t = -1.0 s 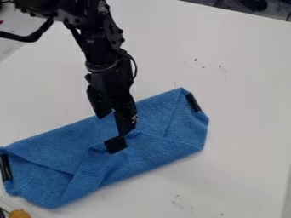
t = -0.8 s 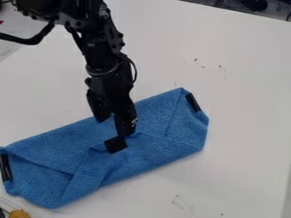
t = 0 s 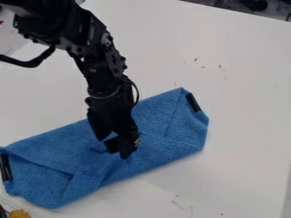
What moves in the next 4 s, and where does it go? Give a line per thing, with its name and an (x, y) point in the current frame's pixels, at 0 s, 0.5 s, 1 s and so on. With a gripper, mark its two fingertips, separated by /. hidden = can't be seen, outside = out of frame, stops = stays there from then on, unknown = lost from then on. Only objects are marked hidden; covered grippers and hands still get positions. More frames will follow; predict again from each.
blue cloth with black tape tabs: (106, 149) (106, 149) (106, 150) (107, 149) (108, 152) (110, 158) (114, 166) (114, 168) (115, 169)
black robot gripper: (101, 139)/(124, 157) (106, 142)/(126, 157) (112, 152)/(119, 152) (114, 153)/(120, 152) (125, 166)/(131, 163) (140, 193)/(147, 191) (153, 216)/(161, 216) outside outside

